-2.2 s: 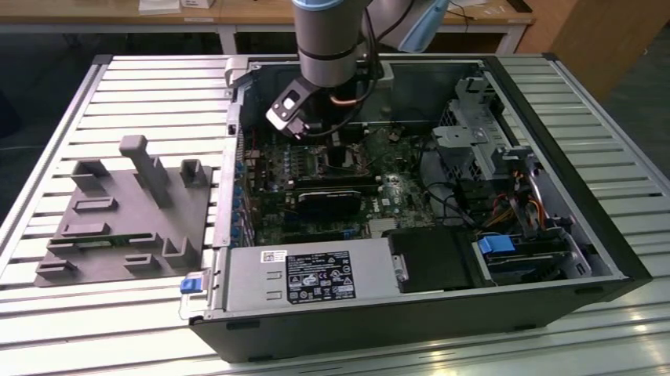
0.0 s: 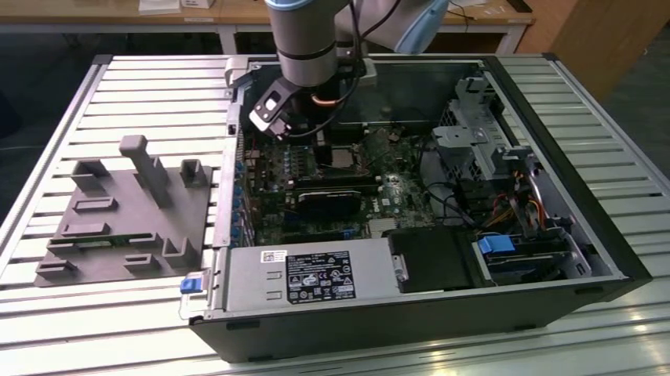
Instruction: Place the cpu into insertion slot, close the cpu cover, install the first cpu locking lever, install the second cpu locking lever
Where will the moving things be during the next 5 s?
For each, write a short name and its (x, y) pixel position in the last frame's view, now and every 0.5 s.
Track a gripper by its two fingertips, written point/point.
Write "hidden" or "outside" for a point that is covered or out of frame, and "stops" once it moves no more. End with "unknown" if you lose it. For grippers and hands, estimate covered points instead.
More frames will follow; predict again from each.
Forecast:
gripper: (327, 167)/(324, 145) (325, 167)/(322, 145) (325, 167)/(322, 145) (325, 166)/(322, 144) (325, 165)/(322, 143) (327, 165)/(324, 143) (330, 165)/(328, 143) (335, 165)/(332, 143) (339, 165)/(335, 143) stops

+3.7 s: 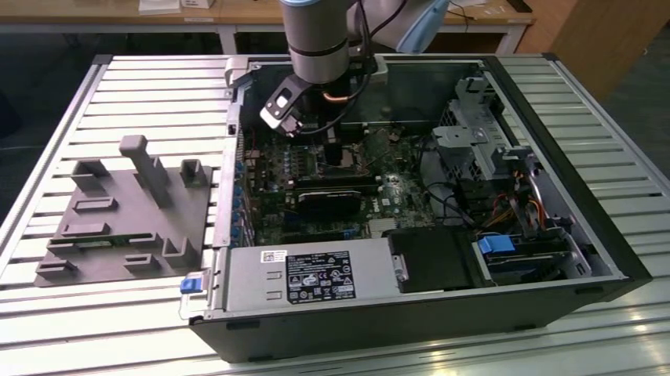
gripper: (336, 165)/(333, 143) (340, 165)/(337, 143) (342, 164)/(339, 142) (343, 161)/(339, 139) (343, 161)/(339, 139) (342, 160)/(339, 140) (342, 157)/(340, 145) (341, 153)/(341, 149) stops

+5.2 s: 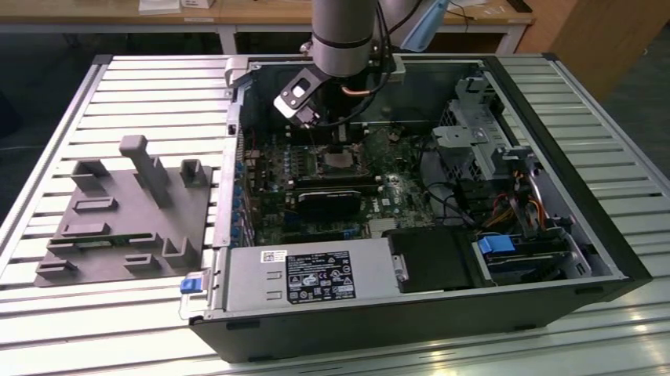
gripper: (337, 152)/(337, 152) (338, 152)/(338, 152) (341, 152)/(341, 152) (342, 152)/(342, 152) (343, 150)/(343, 149) (344, 145)/(344, 145) (345, 140)/(345, 140) (346, 134)/(346, 134) stops

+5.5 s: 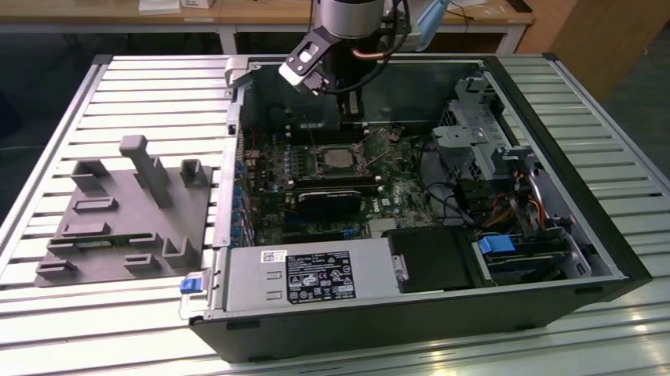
gripper: (348, 130)/(348, 130) (349, 130)/(349, 130) (354, 130)/(354, 129) (359, 129)/(359, 129) (365, 129)/(365, 129) (370, 129)/(370, 129) (375, 129)/(375, 129) (381, 129)/(381, 128) (387, 128)/(386, 128) (391, 128)/(391, 128) (396, 128)/(396, 128)

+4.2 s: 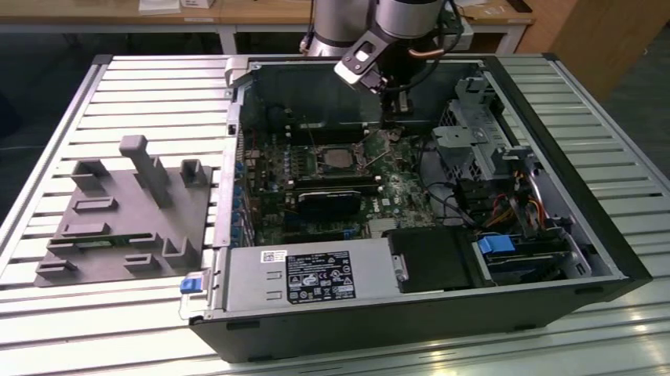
gripper: (388, 128)/(388, 128) (394, 128)/(393, 128) (398, 128)/(398, 127) (400, 128)/(400, 127) (400, 129)/(400, 128) (401, 131)/(401, 130) (401, 133)/(401, 133) (401, 136)/(401, 136) stops

